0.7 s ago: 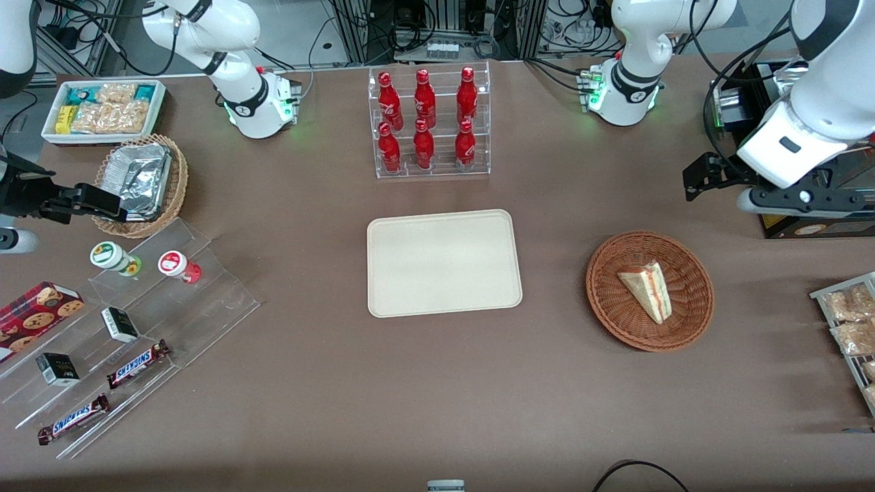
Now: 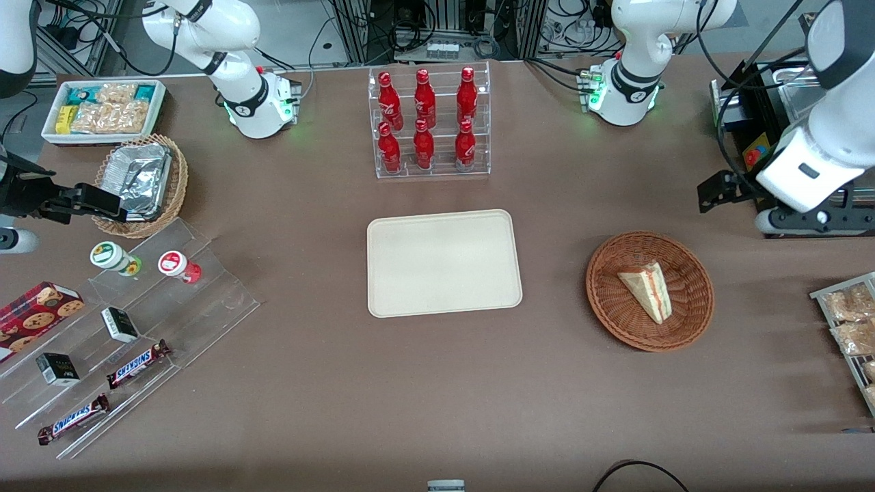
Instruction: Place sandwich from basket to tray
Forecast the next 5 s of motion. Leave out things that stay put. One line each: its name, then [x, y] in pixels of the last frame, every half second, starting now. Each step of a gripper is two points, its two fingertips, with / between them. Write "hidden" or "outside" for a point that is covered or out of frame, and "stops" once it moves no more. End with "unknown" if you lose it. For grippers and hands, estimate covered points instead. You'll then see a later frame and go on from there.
triangular sandwich: [648, 291] [648, 291] [648, 291] [648, 291] [648, 291] [649, 291] [640, 290] [573, 281] [485, 267] [448, 259] [442, 257]
gripper: [703, 209]/[758, 209] [682, 252]/[728, 246] [657, 271]/[693, 258] [645, 279]/[678, 265] [637, 288]/[669, 274] [639, 287]/[652, 282] [648, 278]/[655, 276] [564, 262]/[572, 262] [481, 254]/[488, 254] [440, 247]/[446, 248] [440, 247]/[446, 248]

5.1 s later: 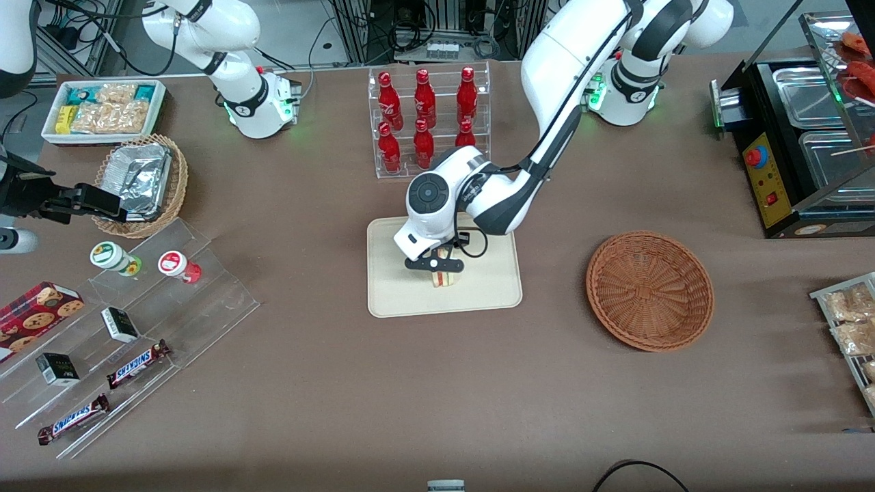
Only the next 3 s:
gripper: [437, 248]/[448, 248] [430, 245]/[467, 246] [484, 247]/[528, 239] [567, 236]/[617, 228] [640, 209]/[695, 211] [698, 186]/[754, 190] [716, 188]/[776, 192]

